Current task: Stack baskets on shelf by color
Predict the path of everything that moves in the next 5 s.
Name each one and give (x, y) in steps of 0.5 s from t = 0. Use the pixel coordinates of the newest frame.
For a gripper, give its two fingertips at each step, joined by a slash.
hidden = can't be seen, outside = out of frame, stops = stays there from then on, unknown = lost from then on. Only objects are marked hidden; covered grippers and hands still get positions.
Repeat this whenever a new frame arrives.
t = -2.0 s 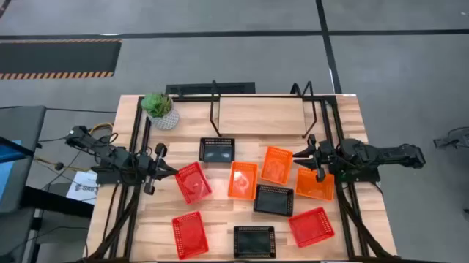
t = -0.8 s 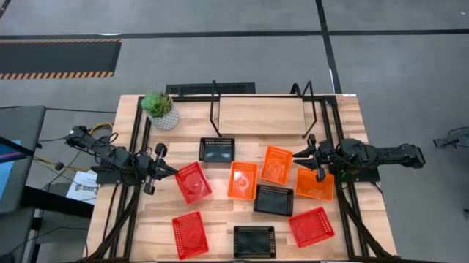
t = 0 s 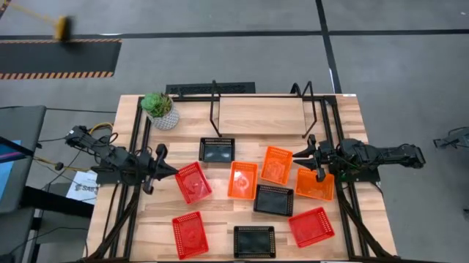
orange plastic basket: (315, 184) (315, 184) (315, 184) (315, 184) (315, 184) (315, 184) (315, 184) (315, 184) (315, 184) (314, 182) (305, 171)
robot's left gripper: (178, 172)/(178, 172) (179, 160)/(179, 160) (177, 146)/(177, 146) (173, 139)/(172, 139) (158, 121)/(149, 123) (170, 130)/(170, 135) (175, 137)/(177, 144) stops
robot's right gripper: (293, 161)/(292, 156) (295, 158)/(294, 154) (296, 152)/(294, 150) (319, 130)/(315, 126) (308, 133)/(310, 124) (313, 158)/(318, 149) (311, 173)/(316, 165) (311, 175)/(315, 166) (312, 175)/(315, 166) (315, 173)/(317, 168) (313, 167)/(313, 167)

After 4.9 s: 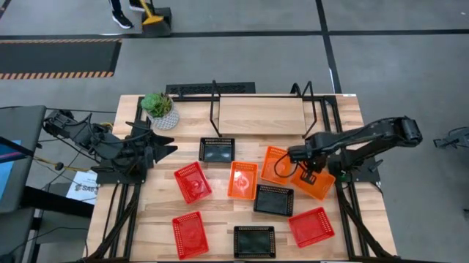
orange plastic basket: (314, 180) (271, 133) (240, 102) (235, 113) (234, 115) stops
robot's right gripper: (316, 169)/(316, 169) (273, 127)/(273, 127) (246, 101)/(247, 100) (242, 111)/(245, 111) (238, 103)/(245, 102) (255, 116)/(261, 111) (253, 121)/(257, 118) (243, 123)/(247, 120) (237, 101)/(240, 99) (234, 106)/(234, 106) (235, 105)/(235, 105)

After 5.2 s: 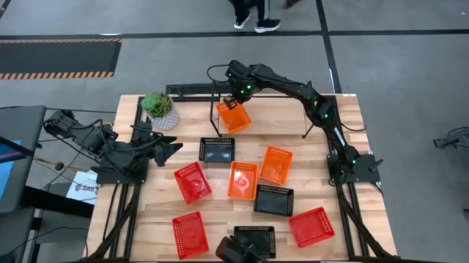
robot's right gripper: (237, 102)/(237, 102) (238, 103)/(238, 103) (239, 105)/(239, 105) (242, 102)/(242, 102) (256, 111)/(257, 111) (260, 112)/(260, 112) (267, 121)/(267, 121) (255, 125)/(255, 125) (250, 128)/(250, 128) (254, 123)/(254, 123) (252, 121)/(252, 121)

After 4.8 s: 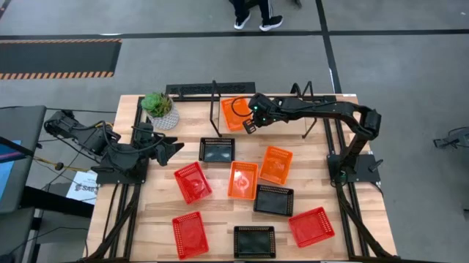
orange plastic basket: (276, 165) (276, 165) (276, 165) (276, 165) (276, 165) (276, 165) (276, 165) (276, 165) (266, 143) (254, 115) (243, 108)
robot's right gripper: (253, 121)/(253, 121) (255, 122)/(255, 122) (254, 121)/(255, 120) (255, 118)/(255, 118) (253, 123)/(253, 123) (263, 129)/(263, 128) (295, 155)/(301, 153) (285, 167)/(295, 167) (284, 168)/(285, 168) (264, 118)/(264, 118) (241, 101)/(241, 101)

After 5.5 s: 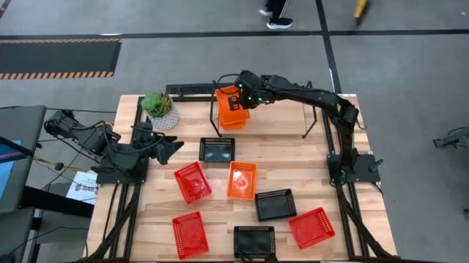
orange plastic basket: (243, 180) (243, 180) (243, 180) (243, 180) (243, 180) (243, 180) (243, 180) (243, 180) (243, 180) (233, 181) (231, 181)
robot's left gripper: (177, 138)/(183, 142) (177, 138)/(183, 142) (177, 137)/(183, 142) (177, 137)/(183, 142) (177, 138)/(184, 142) (177, 138)/(184, 142) (177, 138)/(184, 142) (178, 140)/(184, 145) (178, 143)/(184, 149) stops
robot's right gripper: (241, 105)/(241, 105) (240, 105)/(242, 105) (237, 104)/(239, 104) (241, 106)/(243, 106) (239, 113)/(241, 113) (236, 111)/(243, 110) (246, 118)/(256, 113) (255, 161)/(264, 153) (255, 180)/(265, 177) (247, 182)/(257, 180) (238, 172)/(245, 168)

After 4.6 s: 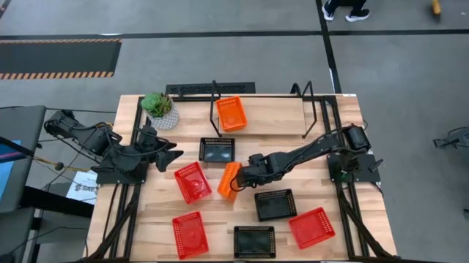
orange plastic basket: (231, 181) (231, 181) (229, 180) (227, 180) (226, 179) (228, 178) (230, 179) (233, 143) (230, 104) (232, 109) (232, 115)
robot's right gripper: (247, 181)/(257, 180) (238, 171)/(245, 165) (236, 164)/(240, 155) (237, 160)/(238, 158) (238, 171)/(245, 167) (234, 180)/(244, 174) (241, 179)/(242, 179) (244, 132)/(244, 132) (239, 103)/(239, 103) (240, 108)/(241, 108) (240, 112)/(243, 110)

